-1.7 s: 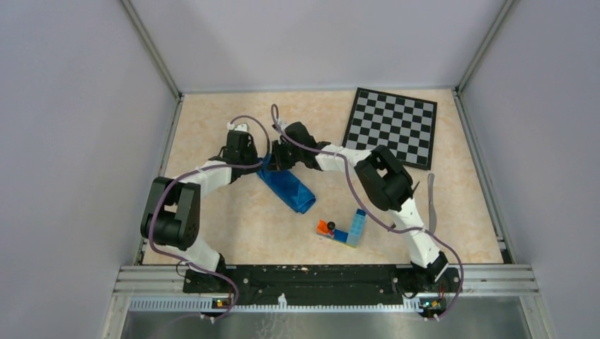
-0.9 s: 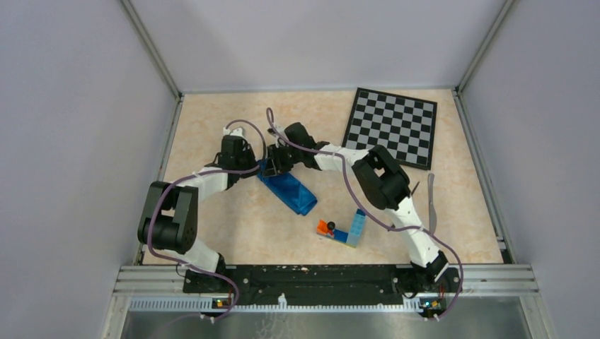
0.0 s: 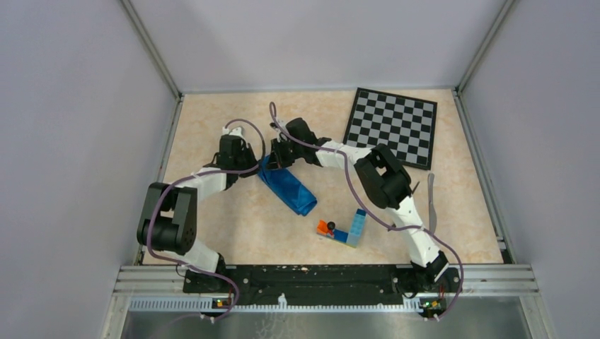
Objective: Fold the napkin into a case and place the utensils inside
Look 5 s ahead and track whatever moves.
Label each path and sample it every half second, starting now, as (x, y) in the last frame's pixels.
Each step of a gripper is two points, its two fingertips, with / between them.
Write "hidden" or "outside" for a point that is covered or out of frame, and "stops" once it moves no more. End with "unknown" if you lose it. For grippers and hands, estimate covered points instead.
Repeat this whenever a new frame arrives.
robot's left gripper: (262, 167)/(262, 167) (262, 164)/(262, 164) (259, 168)/(259, 168) (260, 168)/(260, 168) (260, 168)/(260, 168) (260, 170)/(260, 170) (260, 171)/(260, 171) (263, 172)/(263, 172) (259, 175)/(265, 172) (246, 184)/(255, 177) (255, 187)/(258, 184)
robot's right gripper: (266, 169)/(266, 169) (260, 172)/(260, 172) (266, 175)/(271, 174) (264, 170)/(267, 169) (262, 169)/(262, 169) (260, 173)/(262, 174) (271, 167)/(273, 167) (261, 175)/(261, 175) (265, 175)/(266, 175) (270, 177)/(277, 172) (269, 186)/(274, 177)

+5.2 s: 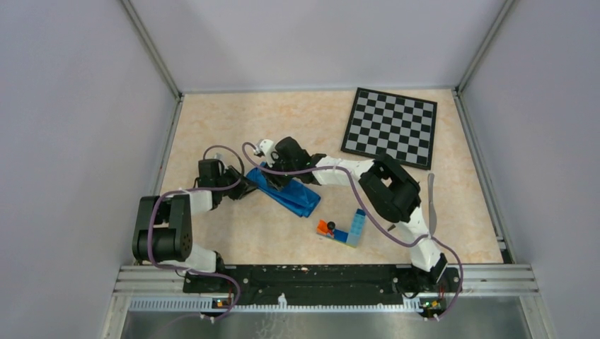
robot's left gripper: (256, 187)/(257, 185) (249, 189)/(252, 185) (254, 187)/(255, 186) (255, 186)/(255, 186) (255, 187)/(255, 187) (245, 185)/(248, 181) (248, 173)/(248, 173) (256, 175)/(256, 175) (256, 175)/(256, 175) (255, 174)/(255, 174) (248, 173)/(253, 167)
robot's right gripper: (268, 185)/(274, 176) (266, 184)/(270, 177) (264, 188)/(267, 183) (261, 185)/(261, 184) (255, 187)/(256, 186) (258, 186)/(258, 186) (257, 187)/(258, 187) (265, 194)/(271, 183) (269, 197)/(274, 185) (271, 194)/(276, 185) (268, 192)/(268, 192)

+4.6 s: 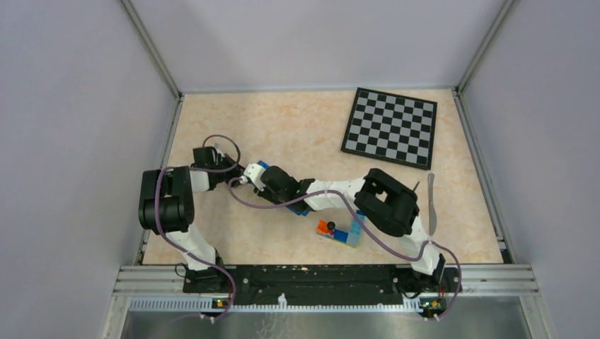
blue napkin: (281, 190) (281, 191) (281, 191) (282, 191) (288, 188) (290, 186) (291, 183) (291, 182) (281, 178) (272, 175) (273, 174)
robot's left gripper: (255, 174)/(255, 174) (243, 167)/(250, 159) (215, 144)/(227, 136) (230, 162)/(242, 154) (266, 188)/(276, 182) (267, 190)/(277, 183) (276, 161)/(282, 157) (277, 159)/(282, 155) (261, 144)/(276, 136) (268, 150)/(276, 143) (268, 152)/(274, 145)
robot's right gripper: (270, 194)/(273, 188) (266, 193)/(267, 193) (257, 187)/(257, 187) (279, 180)/(279, 181) (297, 178)/(307, 178) (304, 195)/(306, 194) (296, 189)/(305, 185) (308, 196)/(314, 194) (273, 188)/(286, 188) (287, 180)/(295, 179) (277, 194)/(278, 195)

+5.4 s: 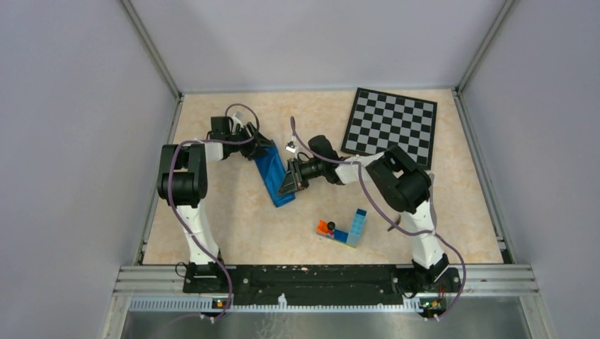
blue napkin: (273, 174) (273, 175) (271, 174) (270, 172) (271, 173) (269, 173) (249, 173) (230, 172) (227, 168) (226, 163) (224, 158)
robot's left gripper: (267, 152)/(274, 145) (267, 152)/(273, 145) (250, 147)/(265, 137) (260, 207)/(277, 199) (291, 177)/(303, 173) (287, 189)/(295, 188) (238, 192)/(254, 184) (242, 193)/(253, 184) (243, 163)/(252, 154) (223, 153)/(234, 142) (214, 179)/(220, 165)
robot's right gripper: (277, 194)/(277, 194) (276, 200)/(277, 200) (279, 179)/(284, 178) (308, 189)/(319, 186) (321, 187)/(332, 183) (329, 181)/(340, 178) stops

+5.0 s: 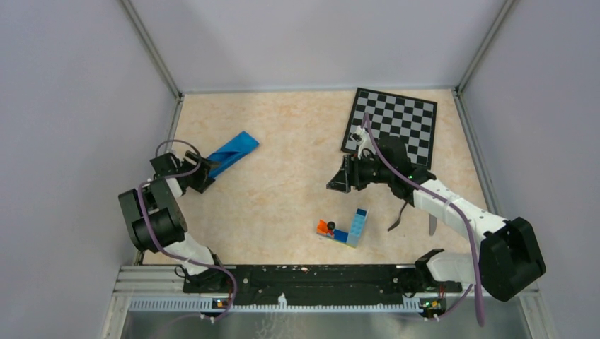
metal fork: (403, 208) (403, 208) (403, 208) (403, 208) (403, 207) (404, 206) (404, 204) (388, 177) (368, 142) (356, 125) (353, 125)
robot's left gripper: (214, 179)/(220, 164) (210, 173)/(217, 157) (210, 170)/(216, 154) (208, 169)/(214, 151) (232, 141)/(244, 135) (238, 142)/(249, 137) (239, 142)/(250, 138) (294, 154)/(303, 158) (318, 179)/(327, 177) (323, 159)/(327, 158) (321, 154)/(321, 152)
robot's right gripper: (328, 184)/(338, 181) (328, 184)/(338, 181) (329, 185)/(339, 182) (333, 174)/(346, 171) (392, 164)/(410, 172) (401, 205)/(414, 213) (405, 210)/(406, 210) (379, 142)/(379, 142) (357, 132)/(357, 132) (349, 125)/(349, 125) (342, 128)/(343, 128)

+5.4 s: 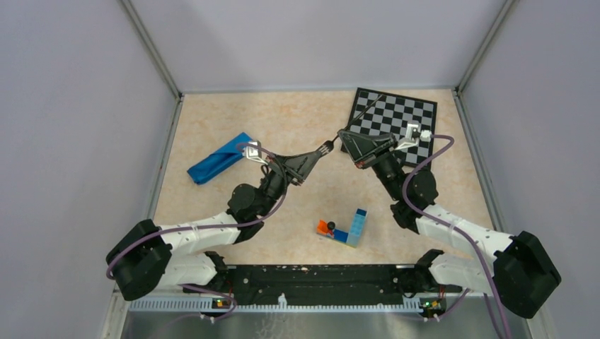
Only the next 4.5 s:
metal fork: (350, 125) (270, 110) (223, 153) (211, 166) stops
robot's left gripper: (320, 151)/(320, 151) (253, 133)/(253, 133) (198, 165)/(198, 165) (186, 178)/(186, 178) (179, 183)/(179, 183) (179, 184)/(179, 184) (178, 182)/(178, 182) (178, 182)/(178, 182) (178, 180)/(178, 180) (188, 175)/(188, 175)
robot's right gripper: (341, 129)/(341, 129) (346, 155)/(357, 152) (347, 188)/(358, 181) (342, 200)/(352, 191) (343, 198)/(356, 189) stops

